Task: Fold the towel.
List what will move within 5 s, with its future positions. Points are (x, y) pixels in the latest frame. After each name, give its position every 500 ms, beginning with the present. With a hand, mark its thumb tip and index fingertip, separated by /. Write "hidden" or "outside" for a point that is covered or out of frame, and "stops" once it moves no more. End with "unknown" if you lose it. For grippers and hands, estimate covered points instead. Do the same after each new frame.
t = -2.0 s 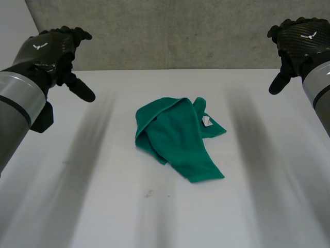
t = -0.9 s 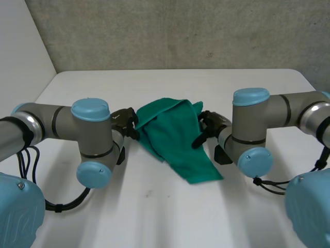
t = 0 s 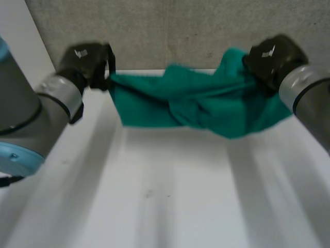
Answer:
green towel: (201, 99) (196, 141) (196, 139) (186, 82) (176, 121) (173, 136) (174, 137) (178, 136) (180, 136) (180, 134) (180, 126)
left robot hand: (110, 85)/(113, 74) (119, 125)/(122, 115) (118, 121)/(120, 111) (96, 83)/(99, 72) (104, 141)/(108, 128) (100, 154)/(104, 141) (94, 156)/(98, 136) (94, 164)/(98, 130) (100, 178)/(111, 136) (96, 168)/(106, 133) (73, 133)/(82, 106)
right robot hand: (253, 79)/(244, 62) (242, 126)/(233, 109) (253, 123)/(247, 109) (272, 75)/(269, 57) (267, 138)/(260, 109) (259, 163)/(246, 128) (261, 160)/(250, 137) (281, 137)/(280, 124) (285, 142)/(283, 130) (287, 140)/(284, 127) (304, 119)/(299, 104)

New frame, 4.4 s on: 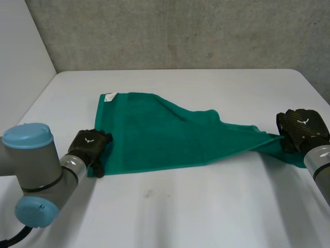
green towel: (180, 136) (180, 127) (180, 119) (188, 156) (185, 89) (183, 84) (182, 140) (182, 142) (183, 139) (183, 139) (223, 144)
left robot hand: (100, 175)/(110, 138) (78, 140)/(87, 111) (56, 106)/(63, 84) (72, 127)/(76, 113) (72, 88)/(75, 75) (71, 104)/(75, 92) (75, 154)/(80, 142) (88, 140)/(91, 117) (92, 136)/(95, 96) (89, 152)/(94, 109) (87, 159)/(93, 114)
right robot hand: (284, 145)/(281, 131) (301, 123)/(296, 108) (318, 102)/(312, 85) (308, 131)/(292, 110) (295, 87)/(286, 69) (286, 101)/(278, 85) (280, 149)/(267, 133) (264, 125)/(253, 105) (262, 120)/(253, 85) (283, 141)/(277, 122) outside

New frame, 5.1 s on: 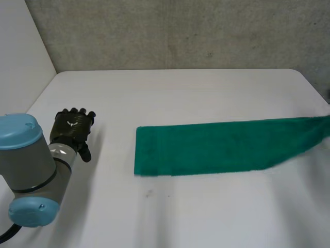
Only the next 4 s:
green towel: (233, 146) (228, 145) (223, 145) (220, 145) (220, 145) (220, 145) (220, 145) (210, 143) (188, 148)
left robot hand: (87, 159)/(93, 115) (88, 162)/(94, 117) (89, 164)/(95, 119) (89, 166)/(96, 121) (90, 168)/(96, 123) (89, 170)/(96, 124) (90, 171)/(96, 125) (90, 171)/(96, 125) (93, 174)/(102, 128)
right robot hand: outside outside outside (271, 116)/(272, 100) (260, 105)/(259, 94) (245, 106)/(247, 86) (268, 125)/(271, 112) (235, 97)/(234, 85) (147, 162)/(134, 133)

